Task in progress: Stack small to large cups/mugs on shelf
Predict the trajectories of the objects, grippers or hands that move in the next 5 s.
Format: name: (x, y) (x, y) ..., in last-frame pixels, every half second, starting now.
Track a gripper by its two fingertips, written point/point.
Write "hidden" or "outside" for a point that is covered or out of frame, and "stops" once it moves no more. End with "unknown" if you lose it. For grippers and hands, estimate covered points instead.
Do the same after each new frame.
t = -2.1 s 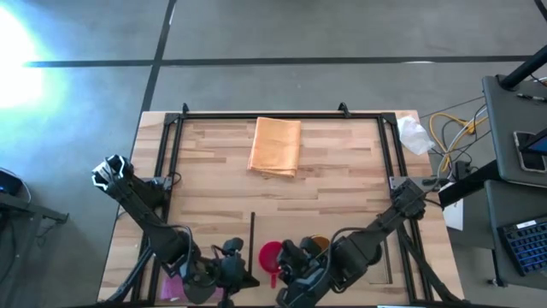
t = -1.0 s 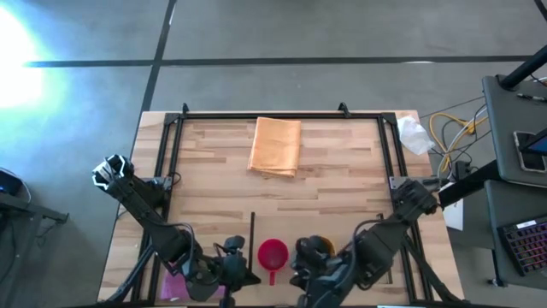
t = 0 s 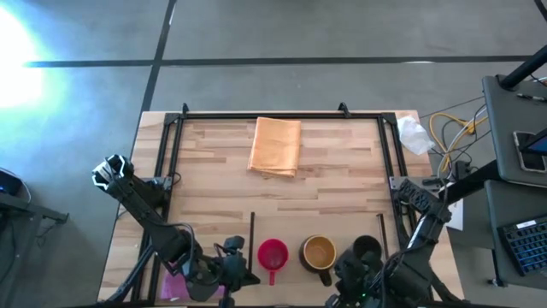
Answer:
robot's left gripper: (261, 283)/(261, 283) (261, 282)/(261, 282) (259, 283)/(259, 283) (276, 291)/(276, 291) (297, 244)/(297, 244) (290, 251)/(290, 251) (297, 241)/(297, 241) (303, 240)/(303, 240) (308, 234)/(308, 234) (300, 221)/(300, 221) (300, 248)/(300, 248)
robot's right gripper: (336, 285)/(337, 285) (335, 286)/(335, 286) (319, 304)/(319, 304) (333, 225)/(333, 225) (335, 222)/(335, 222) (343, 220)/(343, 220) (337, 233)/(337, 233) (335, 235)/(335, 235) (332, 236)/(332, 236) (328, 224)/(328, 224) (327, 214)/(327, 214)

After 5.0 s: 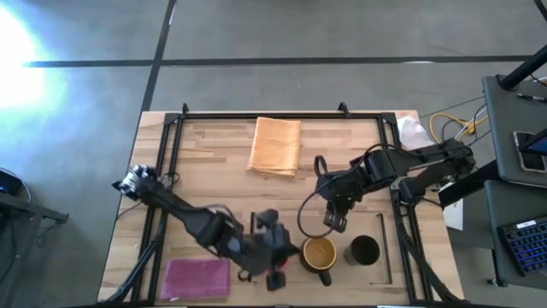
robot's left gripper: (300, 248)/(300, 248) (304, 280)/(304, 280) (304, 291)/(304, 291) (310, 275)/(310, 275) (307, 267)/(307, 267) (306, 260)/(306, 260) stops
robot's right gripper: (327, 214)/(327, 214) (328, 215)/(328, 214) (327, 223)/(327, 223) (328, 228)/(328, 228) (330, 232)/(330, 232) (332, 234)/(332, 234) (330, 231)/(330, 231) (333, 237)/(333, 237) (334, 239)/(334, 239) stops

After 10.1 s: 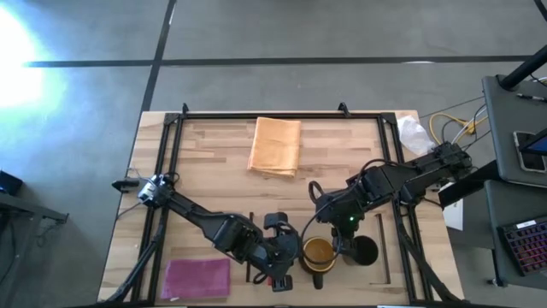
robot's left gripper: (303, 250)/(303, 250) (303, 248)/(303, 248) (301, 248)/(301, 248) (296, 246)/(296, 246) (286, 287)/(286, 287) (297, 190)/(297, 190) (243, 175)/(243, 175) (223, 178)/(223, 178) (221, 181)/(221, 181) stops
robot's right gripper: (333, 244)/(333, 244) (333, 244)/(333, 244) (333, 243)/(333, 243) (333, 214)/(333, 214) (372, 258)/(372, 258) (385, 185)/(385, 185) (391, 185)/(391, 185) (386, 184)/(386, 184) (371, 188)/(371, 188) (356, 188)/(356, 187) (347, 190)/(347, 190)

